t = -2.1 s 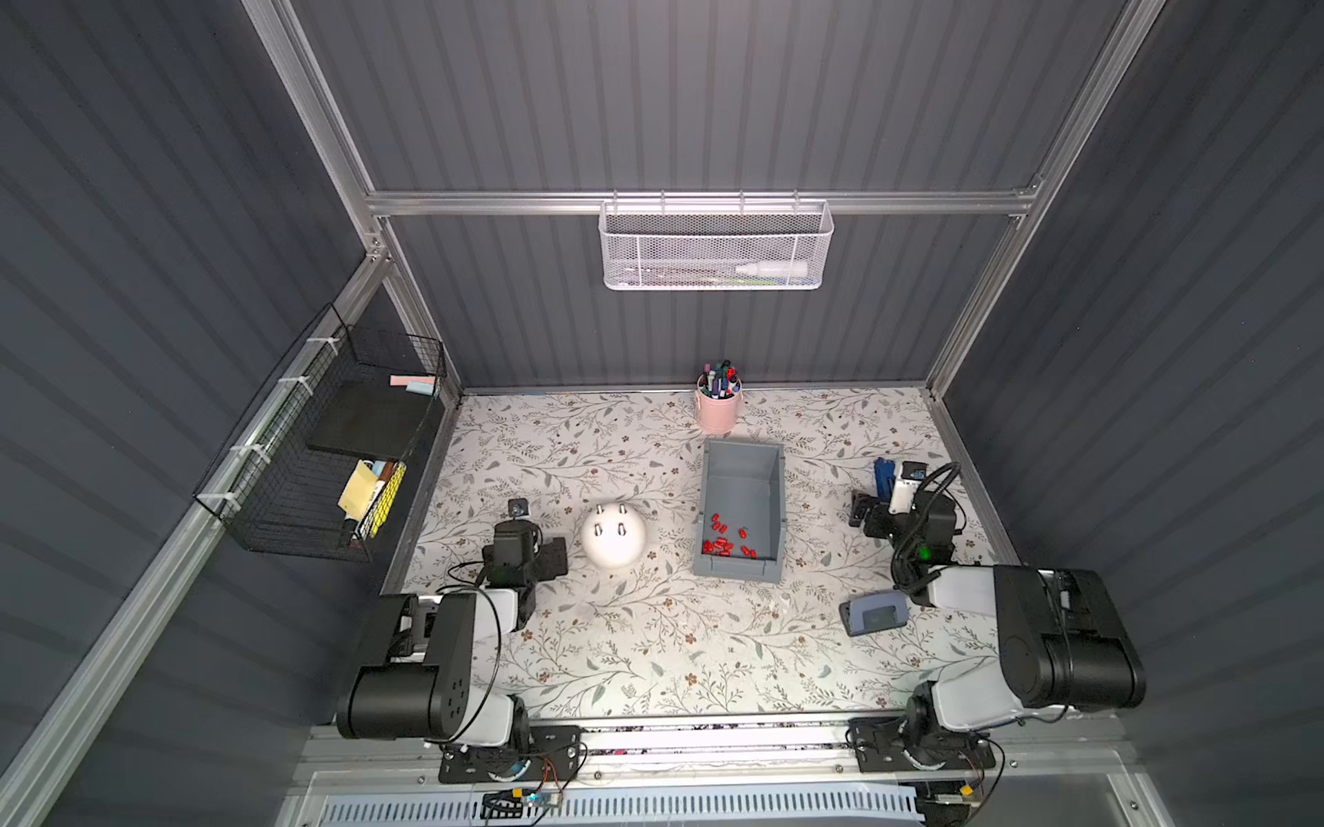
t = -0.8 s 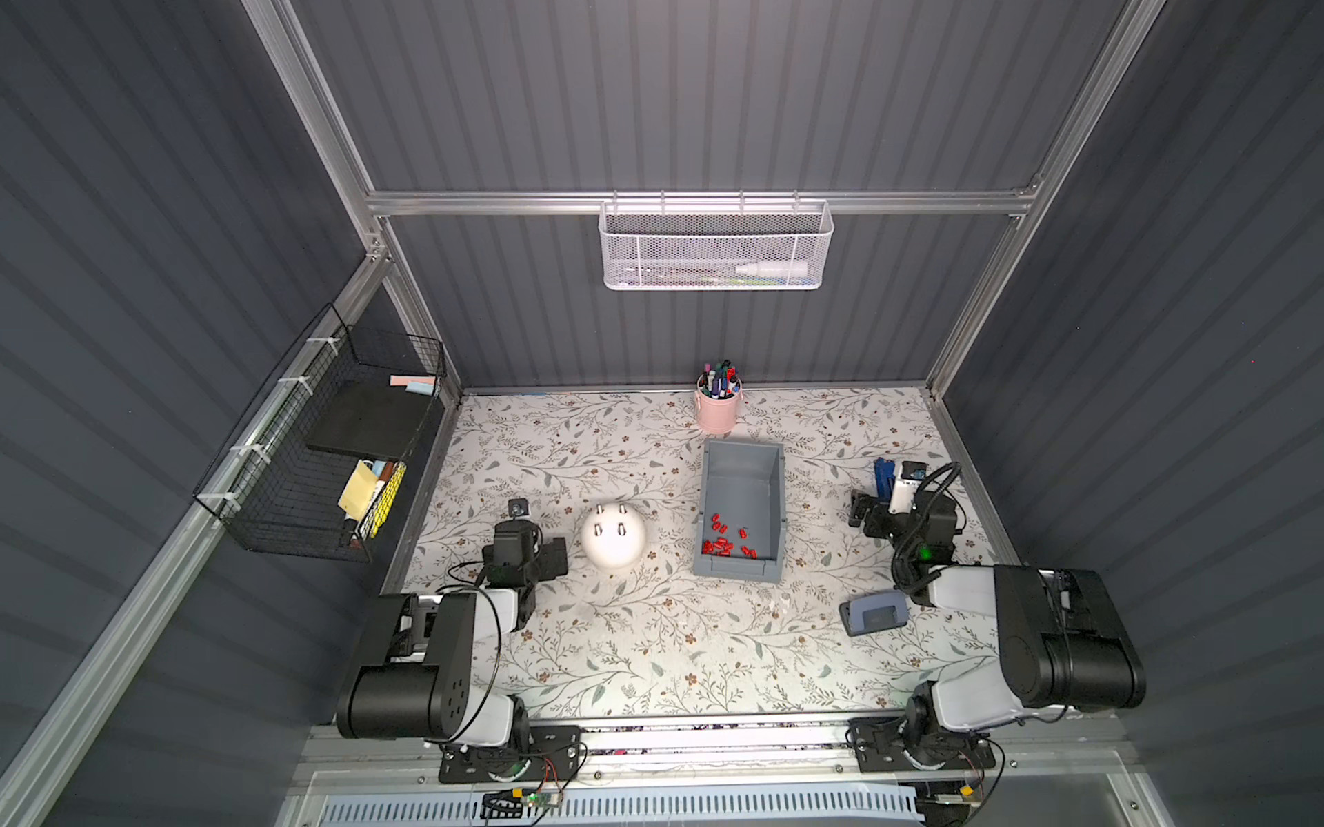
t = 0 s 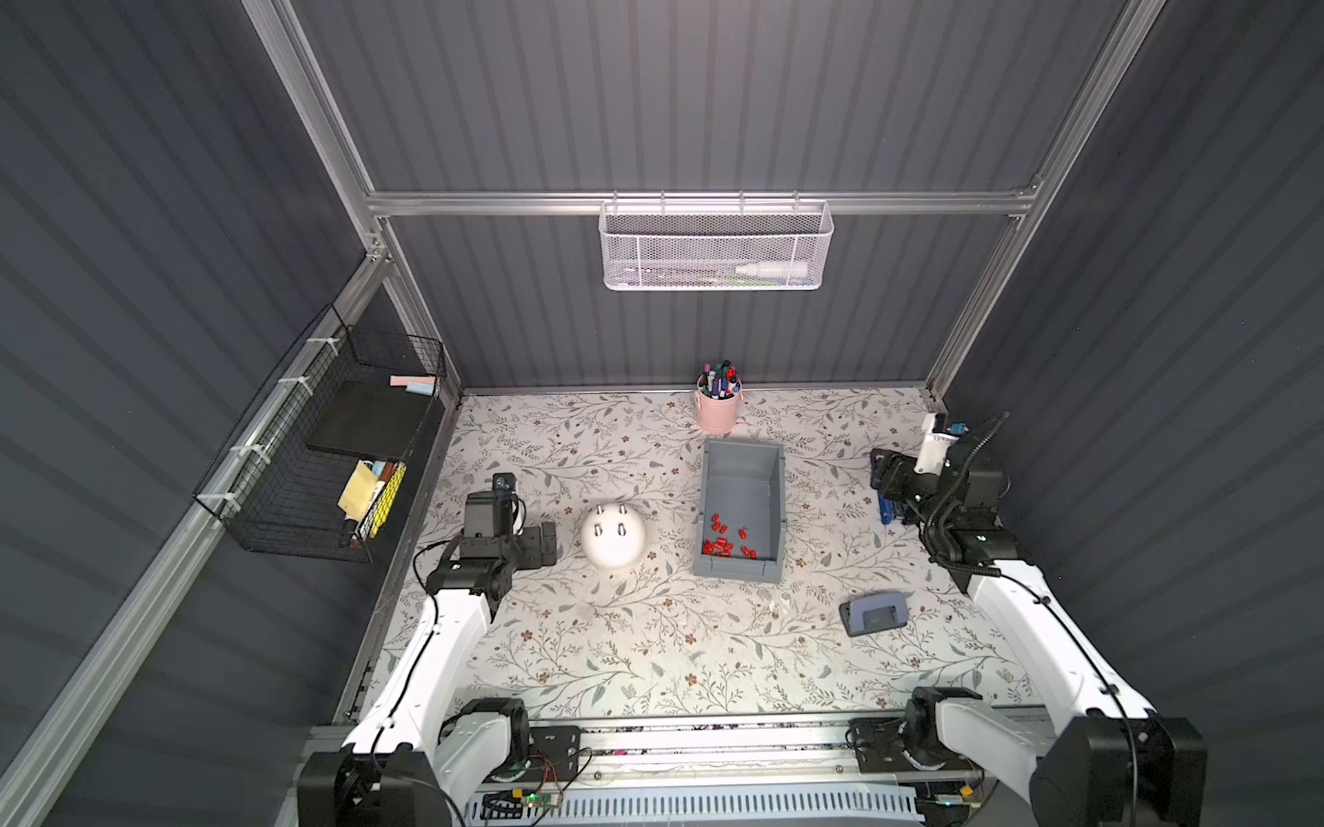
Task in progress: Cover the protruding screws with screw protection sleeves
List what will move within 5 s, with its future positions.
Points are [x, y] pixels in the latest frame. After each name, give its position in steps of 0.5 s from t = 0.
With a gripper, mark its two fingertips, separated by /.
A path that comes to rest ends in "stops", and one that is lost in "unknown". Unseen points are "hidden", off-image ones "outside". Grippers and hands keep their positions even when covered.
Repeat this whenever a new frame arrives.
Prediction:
robot's left gripper: [493, 536]/[547, 532] [555, 506]/[586, 510] [605, 478]/[621, 486] [598, 487]/[624, 497] [586, 492]/[617, 501] stops
robot's right gripper: [872, 453]/[902, 460] [786, 482]/[804, 480] [757, 517]/[769, 514] [741, 519]/[751, 516] [739, 528]/[750, 525] [739, 534]/[748, 531] [737, 535]/[745, 532] [738, 540]/[746, 536] stops

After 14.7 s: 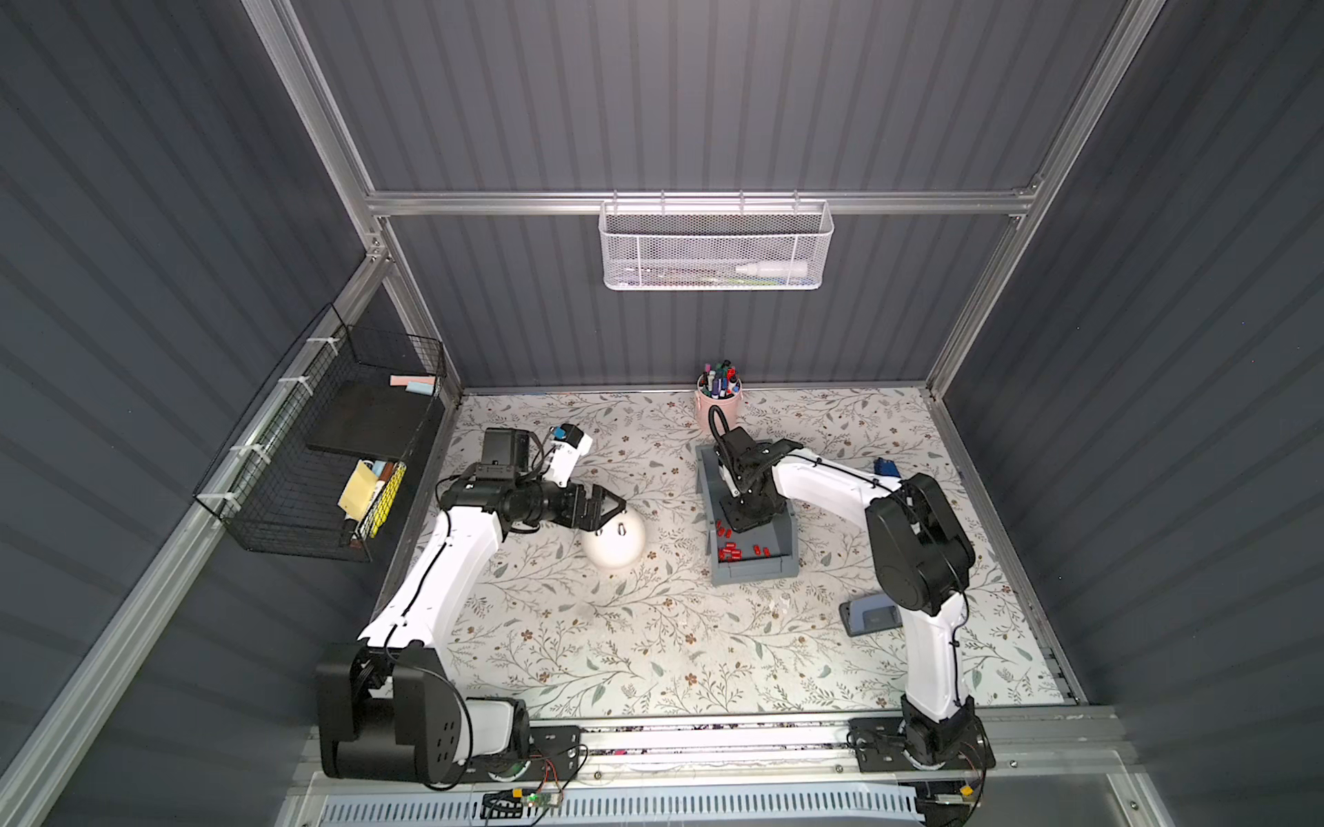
robot's left gripper: [585, 493]/[621, 502] [583, 493]/[620, 502] [555, 501]/[601, 508] [523, 515]/[575, 519] [507, 521]/[561, 525] stops
robot's right gripper: [741, 524]/[746, 522] [745, 513]/[748, 511] [723, 515]/[727, 513] [665, 506]/[668, 504] [636, 518]/[640, 515] [623, 520]/[628, 517] stops

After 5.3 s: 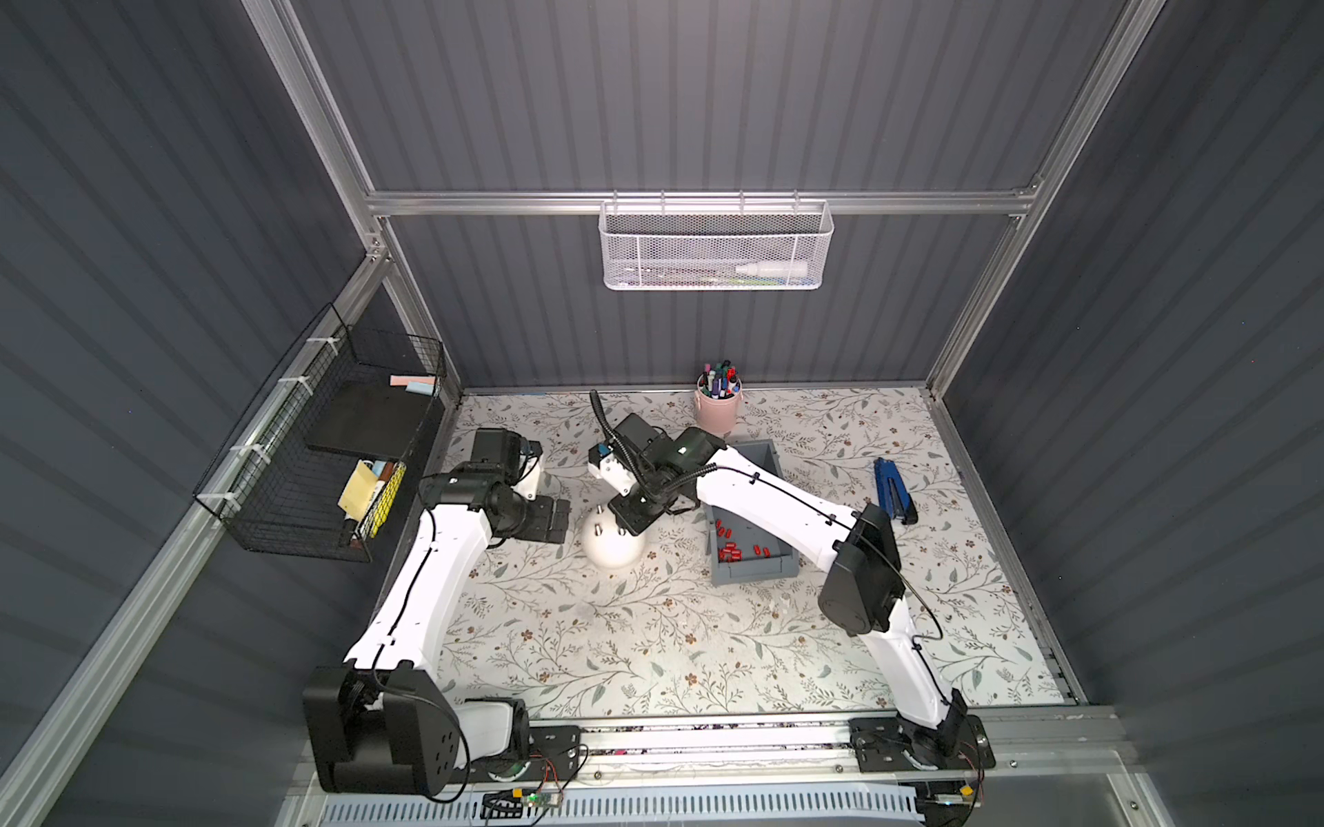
robot's left gripper: [510, 521]/[564, 525] [511, 521]/[565, 525] [517, 515]/[570, 519] [594, 481]/[638, 498] [638, 482]/[675, 504] [636, 490]/[673, 513] [615, 495]/[655, 520] stops
robot's right gripper: [619, 525]/[625, 520] [616, 526]/[626, 518] [643, 501]/[654, 493] [763, 495]/[776, 492] [765, 524]/[777, 523] [760, 537]/[768, 536] [744, 524]/[752, 523] [728, 520]/[736, 519] [723, 520]/[732, 519] [725, 526]/[733, 525] [726, 530]/[734, 530]

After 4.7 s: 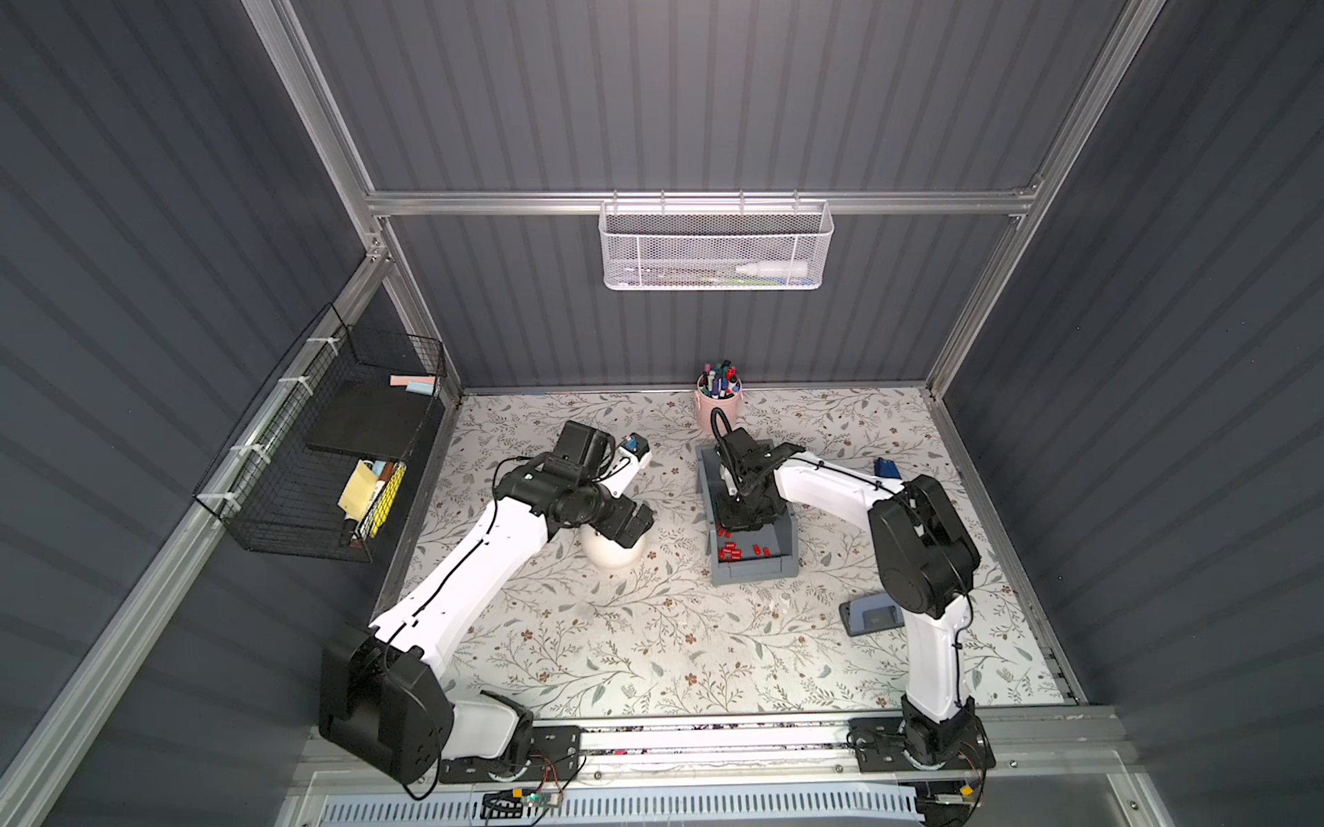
robot's left gripper: [607, 493]/[648, 520] [607, 493]/[648, 520] [607, 492]/[648, 520] [609, 491]/[650, 519] [614, 475]/[657, 501] [614, 476]/[656, 502] [613, 484]/[655, 509] [612, 486]/[655, 512] [612, 486]/[655, 512] [615, 488]/[657, 514] [625, 474]/[666, 497]

